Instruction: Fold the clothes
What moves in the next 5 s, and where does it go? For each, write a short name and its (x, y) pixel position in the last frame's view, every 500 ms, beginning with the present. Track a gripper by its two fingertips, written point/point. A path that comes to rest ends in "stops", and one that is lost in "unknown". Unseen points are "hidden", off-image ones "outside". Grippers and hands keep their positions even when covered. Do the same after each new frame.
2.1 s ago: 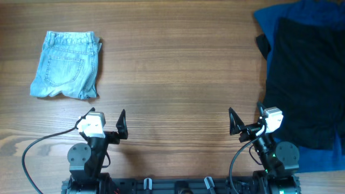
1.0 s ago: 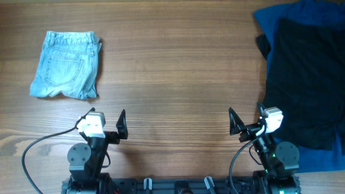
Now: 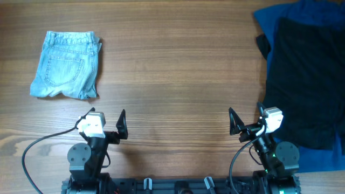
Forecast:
robot's left gripper: (95, 109)/(122, 110) (95, 109)/(122, 110) (95, 109)/(122, 110) (95, 109)/(122, 110) (116, 107)/(140, 118) (98, 93)/(126, 97) (106, 85)/(131, 82) stops
robot's right gripper: (231, 108)/(257, 102) (231, 108)/(257, 102) (231, 108)/(257, 102) (231, 108)/(257, 102) (228, 109)/(242, 103) (223, 91)/(243, 90) (256, 30)/(279, 40) (269, 40)/(282, 46) (277, 48)/(278, 48) (280, 33)/(280, 33) (273, 33)/(280, 36)

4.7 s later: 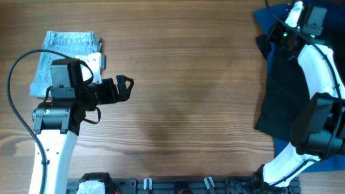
robot's right gripper: (270, 30)/(271, 30) (270, 41)/(276, 44) (276, 48)/(278, 49) (282, 33)/(282, 33) (272, 34)/(283, 40) (276, 49)/(277, 50) (281, 48)/(286, 52) (278, 45)/(279, 45) (280, 42)/(289, 49) (271, 49)/(281, 55) (274, 54)/(274, 54)

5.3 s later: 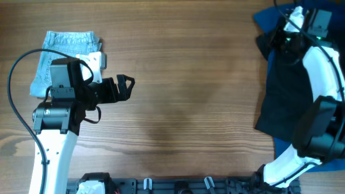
robot's left gripper: (108, 84)/(133, 81) (108, 86)/(133, 83) (109, 86)/(134, 83) (110, 86)/(135, 83) (111, 86)/(135, 83) (111, 86)/(135, 83) (112, 86)/(135, 83) (114, 85)/(137, 83) stops
robot's right gripper: (262, 36)/(262, 36) (264, 45)/(276, 52) (272, 60)/(275, 62) (286, 65)/(286, 65) (272, 55)/(281, 62) (274, 59)/(280, 62) (276, 55)/(276, 55) (239, 46)/(248, 49) (264, 61)/(276, 67) (280, 67)/(280, 67) (275, 60)/(284, 66)

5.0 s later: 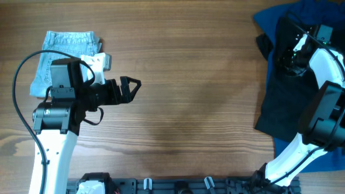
robot's right gripper: (275, 60)/(284, 66) (272, 65)/(278, 68) (269, 60)/(269, 60) (235, 49)/(242, 51) (263, 64)/(276, 70) (269, 68)/(270, 68) (230, 53)/(231, 53) (216, 58)/(216, 58) (217, 52)/(217, 52) (218, 49)/(217, 49) (288, 28)/(296, 34)

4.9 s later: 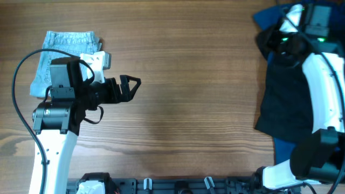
black shorts: (305, 85) (305, 85) (305, 85) (304, 85) (284, 76) (264, 67) (232, 74) (192, 92) (184, 96) stops
robot's left gripper: (116, 83)/(139, 81) (116, 83)/(139, 81) (116, 83)/(139, 81) (116, 83)/(139, 81) (116, 83)/(139, 81) (115, 85)/(138, 84) (100, 94)/(127, 93) (101, 93)/(127, 89) (111, 89)/(135, 84) (113, 86)/(133, 83) (121, 69)/(145, 74)
robot's right gripper: (263, 34)/(270, 38) (319, 38)/(327, 46) (321, 32)/(340, 42) (324, 39)/(336, 43) (335, 18)/(336, 18) outside (164, 20)/(165, 19) (178, 24)/(197, 10) (209, 60)/(225, 62) (226, 32)/(226, 32) (233, 25)/(248, 28)

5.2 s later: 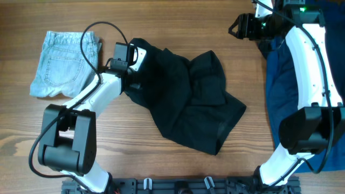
black shorts: (184, 96) (180, 99) (157, 115) (157, 115) (157, 116) (157, 116) (157, 116) (156, 116) (156, 115) (166, 109) (174, 103)
robot's left gripper: (126, 71)/(142, 77) (118, 93)/(118, 93) (93, 103)/(93, 103) (95, 102)/(96, 102) (95, 97)/(95, 97) (90, 109)/(109, 105) (90, 100)/(113, 95) (89, 100)/(114, 94) (90, 99)/(114, 94) (95, 100)/(117, 95) (130, 74)/(144, 73)
robot's right gripper: (230, 31)/(245, 33) (231, 33)/(248, 36) (210, 92)/(221, 96) (194, 123)/(205, 125) (196, 98)/(196, 98) (221, 87)/(232, 89) (191, 113)/(204, 112) (191, 107)/(191, 107) (181, 116)/(188, 117) (198, 97)/(199, 97) (210, 88)/(210, 88)

